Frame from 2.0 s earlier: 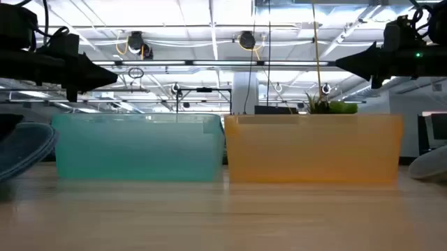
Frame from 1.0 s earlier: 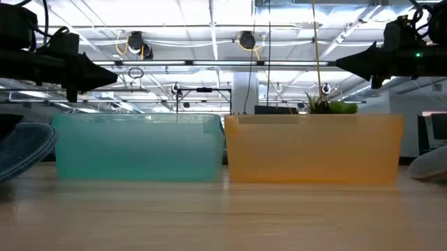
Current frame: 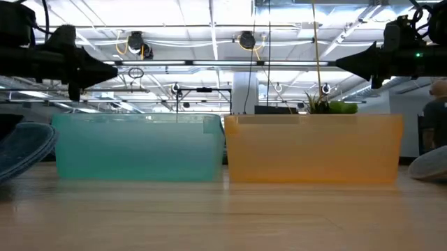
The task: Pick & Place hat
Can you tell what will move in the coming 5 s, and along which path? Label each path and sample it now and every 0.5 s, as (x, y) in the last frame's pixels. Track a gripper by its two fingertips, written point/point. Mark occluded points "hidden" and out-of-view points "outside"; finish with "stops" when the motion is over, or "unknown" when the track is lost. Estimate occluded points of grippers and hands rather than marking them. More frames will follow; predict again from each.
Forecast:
robot's left gripper: (119, 74)/(119, 70) (110, 53)/(112, 36) (121, 15)/outside (134, 4)/outside (116, 23)/(128, 6) (77, 41)/(96, 33) (87, 57)/(104, 51) (67, 80)/(86, 80) (64, 104)/(82, 106) (65, 133)/(82, 135) (76, 145)/(93, 146)

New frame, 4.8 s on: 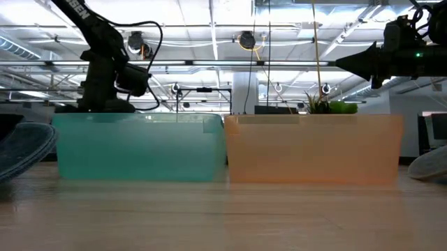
dark baseball cap: hidden hidden (91, 149) (94, 113) (99, 78) (117, 47) (140, 22) (157, 7) (163, 3) (165, 2) hidden
robot's left gripper: (75, 145)/(94, 145) (74, 144)/(82, 145) (73, 142)/(74, 142) (79, 106)/(80, 106) (88, 69)/(89, 69) (106, 41)/(107, 40) (127, 16)/(127, 16) outside outside outside outside
robot's right gripper: (336, 63)/(336, 63) (336, 63)/(336, 63) (336, 63)/(336, 63) (336, 63)/(336, 63) (336, 63)/(336, 63) (336, 63)/(336, 63) (336, 63)/(336, 63) (337, 55)/(337, 56) (346, 1)/(346, 1) outside outside

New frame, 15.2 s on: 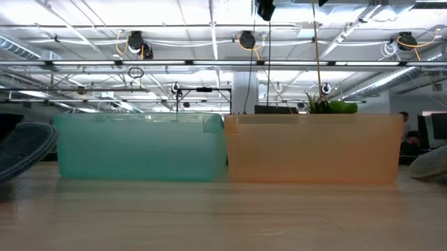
dark baseball cap: hidden hidden hidden hidden hidden hidden hidden (279, 7) (288, 11) (293, 27) (290, 50)

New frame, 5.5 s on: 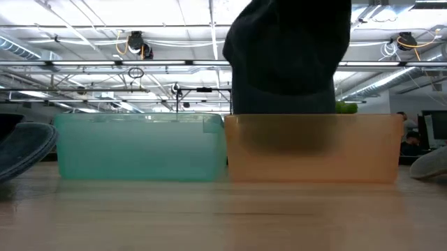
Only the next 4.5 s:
dark baseball cap: (286, 73) (296, 95) (285, 113) (290, 125) (288, 130) (287, 141) (286, 153) (285, 160) stops
robot's right gripper: (285, 18)/(285, 18) (284, 50)/(284, 50) (273, 76)/(273, 76) (277, 101)/(277, 101) (275, 104)/(274, 103) (275, 101)/(266, 96) (270, 73)/(264, 70) (263, 8)/(260, 23) outside outside

